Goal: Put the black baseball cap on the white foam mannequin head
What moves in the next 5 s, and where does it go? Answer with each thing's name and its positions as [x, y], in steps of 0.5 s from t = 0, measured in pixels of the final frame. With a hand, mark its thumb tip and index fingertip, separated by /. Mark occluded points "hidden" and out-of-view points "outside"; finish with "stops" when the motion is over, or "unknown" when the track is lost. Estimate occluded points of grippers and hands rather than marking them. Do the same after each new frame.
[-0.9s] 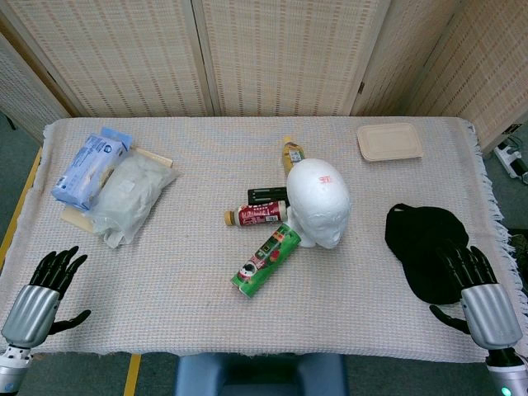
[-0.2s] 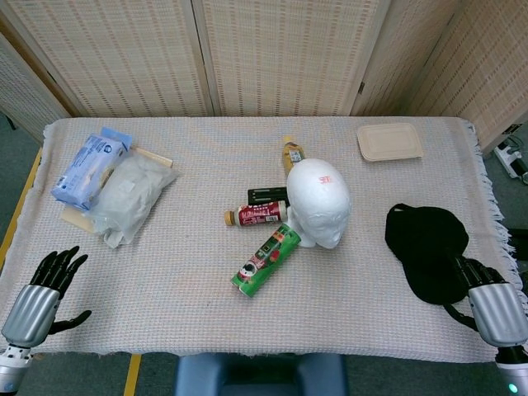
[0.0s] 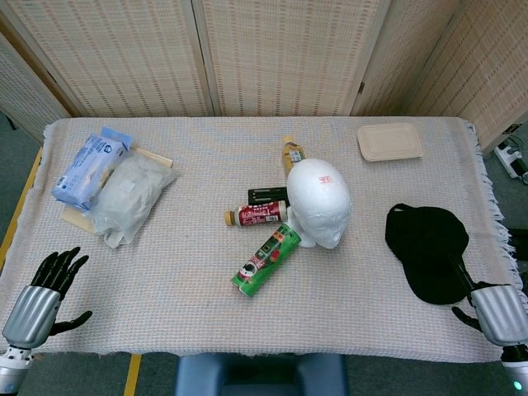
black baseball cap: [428, 252] [428, 252] [428, 252] [428, 252] [428, 252] [427, 245] [428, 235] [429, 229] [434, 215] [442, 199] [437, 165]
left robot hand: [92, 312]/[88, 257] [94, 313]/[92, 257] [97, 310]/[95, 256] [89, 302]/[83, 249] [88, 302]/[82, 248] [84, 299]/[77, 247] [81, 295]/[72, 244] [79, 293]/[69, 242] stops
right robot hand: [453, 308]/[453, 260] [472, 318]/[465, 288] [463, 310]/[464, 282] [459, 308]/[460, 284] [451, 301]/[452, 279] [448, 293]/[450, 273] [449, 281]/[451, 268] [454, 271]/[456, 261] [469, 252]/[471, 246] [486, 222]/[487, 218] [485, 188]/[485, 184]

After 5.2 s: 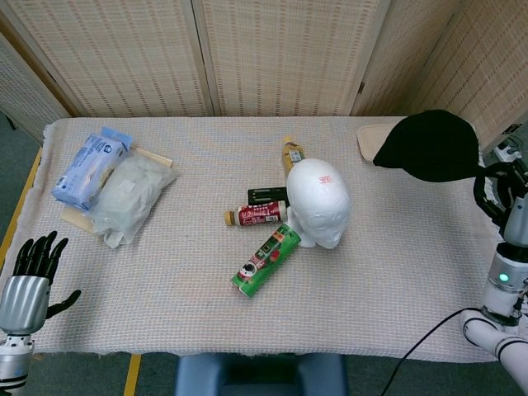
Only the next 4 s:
black baseball cap: [431, 147] [357, 125] [330, 156] [332, 181] [331, 198] [326, 206] stops
right robot hand: [481, 174]/[479, 170] [408, 153]/[408, 146] [375, 186]/[378, 178] [369, 223]/[372, 215] [365, 244]/[367, 236] [363, 250]/[366, 242] [371, 259]/[377, 221] [407, 280]/[416, 233] [451, 293]/[470, 235]

